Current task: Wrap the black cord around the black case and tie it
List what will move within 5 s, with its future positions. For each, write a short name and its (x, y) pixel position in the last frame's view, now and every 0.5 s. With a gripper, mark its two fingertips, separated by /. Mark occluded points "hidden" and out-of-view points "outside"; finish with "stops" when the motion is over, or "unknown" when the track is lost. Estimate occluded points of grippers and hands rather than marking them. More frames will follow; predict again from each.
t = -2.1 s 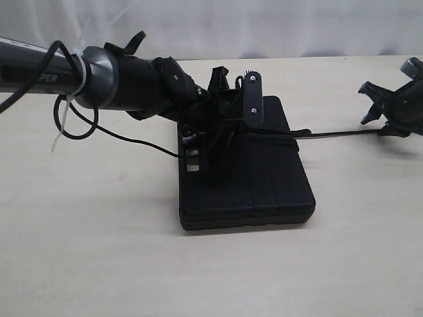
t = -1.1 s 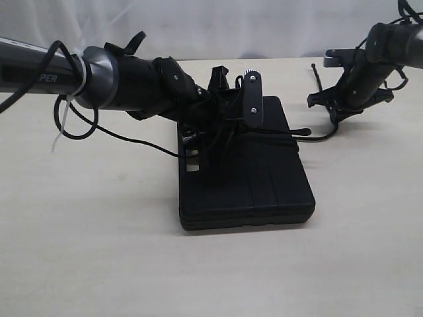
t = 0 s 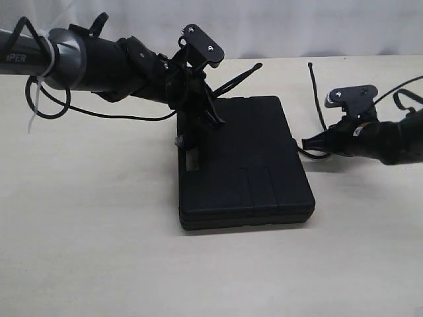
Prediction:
black cord: (258, 116) (246, 107) (238, 104) (241, 108) (243, 111) (246, 113) (249, 116) (251, 116) (252, 115) (254, 119) (254, 119)
robot's left gripper: (216, 100)/(217, 101) (207, 80)/(208, 81) (206, 77)/(207, 78) (226, 84)/(227, 86) (231, 100)/(231, 101) (231, 103)/(231, 104) (228, 85)/(235, 114) (228, 73)/(237, 107) (225, 53)/(244, 84) (223, 71)/(232, 106) (216, 72)/(225, 107)
robot's right gripper: (325, 140)/(328, 139) (313, 129)/(315, 128) (293, 128)/(294, 126) (293, 129)/(295, 127) (293, 126)/(294, 125) (292, 124)/(294, 122) (297, 119)/(299, 117) (305, 111)/(307, 110) (277, 100)/(279, 99) (290, 80)/(301, 78) (293, 48)/(308, 50)

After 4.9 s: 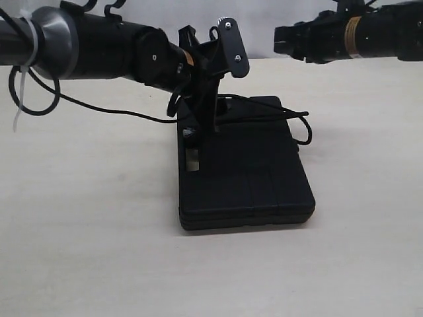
black cord: (254, 119) (254, 119) (254, 119) (255, 119) (256, 119) (255, 114) (251, 103) (252, 98) (256, 100) (264, 113) (269, 118)
robot's left gripper: (220, 76)/(228, 111) (169, 48)/(192, 73) (160, 54)/(184, 77) (160, 55)/(183, 78) (160, 55)/(183, 78) (160, 55)/(183, 78) (193, 74)/(206, 106) (208, 91)/(216, 123) (207, 122)/(207, 124) (208, 122)/(208, 124) (206, 111)/(206, 132)
robot's right gripper: (274, 46)/(287, 48) (366, 49)/(384, 45) (295, 59)/(313, 54) (270, 108)/(288, 101) (274, 116)/(280, 114) (275, 89)/(277, 88) (273, 58)/(275, 57) (282, 41)/(284, 41) (305, 53)/(308, 52) (351, 103)/(354, 103) (352, 110)/(355, 110)

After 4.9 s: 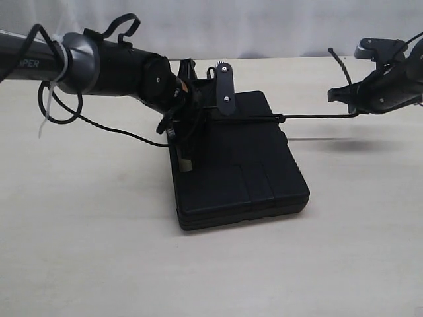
black plastic case: (235, 160) (235, 160) (235, 160) (238, 161) (250, 162) (262, 165) (263, 167) stops
black cord: (268, 118) (272, 118) (273, 120) (276, 122) (290, 121) (304, 120) (305, 124) (303, 125) (305, 123) (305, 124) (313, 128)
robot's left gripper: (207, 117)/(207, 128) (218, 92)/(221, 103) (225, 135)/(225, 135) (221, 117)/(221, 117) (209, 94)/(209, 94) (209, 94)/(209, 94) (234, 92)/(235, 92) (246, 94)/(246, 94) (258, 108)/(258, 108) (285, 143)/(285, 143) (287, 139)/(287, 139)
robot's right gripper: (351, 110)/(353, 110) (361, 93)/(363, 94) (361, 97)/(363, 97) (360, 100)/(363, 100) (371, 62)/(374, 63) (365, 16)/(368, 17) (357, 41)/(359, 42) (353, 59)/(356, 60) (361, 54)/(363, 54) (361, 53)/(364, 54) (373, 57)/(376, 57)

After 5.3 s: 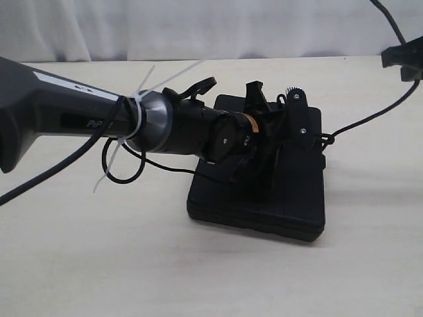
black plastic case: (260, 168) (269, 172) (269, 172) (269, 172) (273, 172) (276, 173) (276, 173) (276, 173) (269, 174) (255, 176) (249, 176)
black cord: (321, 132) (329, 140) (330, 142) (331, 143) (339, 148) (340, 150) (335, 149) (334, 149) (324, 146) (303, 140) (292, 138)
robot's left gripper: (287, 139)/(287, 139) (275, 131)/(275, 131) (271, 130)/(271, 130) (264, 131)/(264, 131) (264, 130)/(264, 130) (266, 129)/(266, 129) (265, 128)/(265, 128) (267, 113)/(267, 113) (217, 109)/(217, 109) (185, 123)/(185, 123) (189, 120)/(189, 120)
robot's right gripper: (405, 75)/(408, 75) outside outside outside outside outside outside (387, 121)/(390, 121) (358, 148)/(361, 148) (318, 106)/(320, 106) (325, 163)/(327, 162)

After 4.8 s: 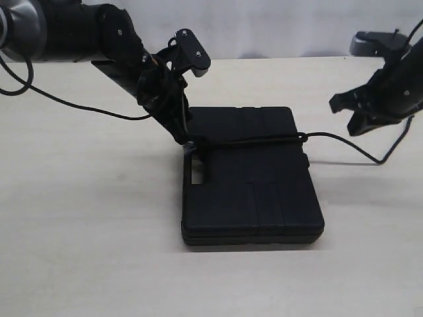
black plastic case: (249, 176) (249, 176) (227, 178) (227, 178) (227, 178) (227, 178) (223, 168) stops
black cord: (292, 138) (292, 138) (269, 135) (269, 135) (269, 135) (269, 135) (271, 130) stops
robot's left gripper: (188, 120)/(188, 120) (191, 115)/(191, 116) (193, 113)/(193, 113) (193, 113)/(193, 113) (193, 113)/(193, 113) (193, 112)/(193, 112) (193, 110)/(193, 110) (193, 107)/(193, 107) (184, 76)/(184, 76) (106, 15)/(106, 16) (11, 3)/(11, 3)
robot's right gripper: (349, 133)/(351, 133) (312, 165)/(315, 165) (289, 175)/(291, 175) (292, 157)/(294, 156) (254, 264)/(256, 262) (241, 261)/(243, 260) (226, 241)/(228, 240) (226, 237)/(228, 236) (225, 196)/(227, 194) (235, 139)/(238, 137) (282, 66)/(285, 64)

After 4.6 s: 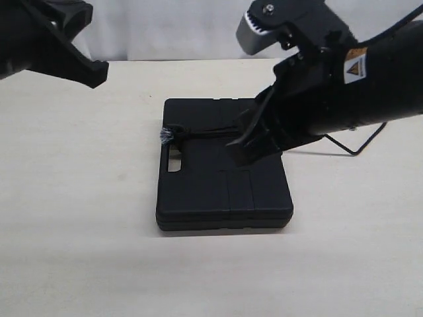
robot's left gripper: (85, 11)/(85, 11) outside outside outside stops
robot's right gripper: (241, 123)/(243, 121) (303, 50)/(306, 48) outside outside stops

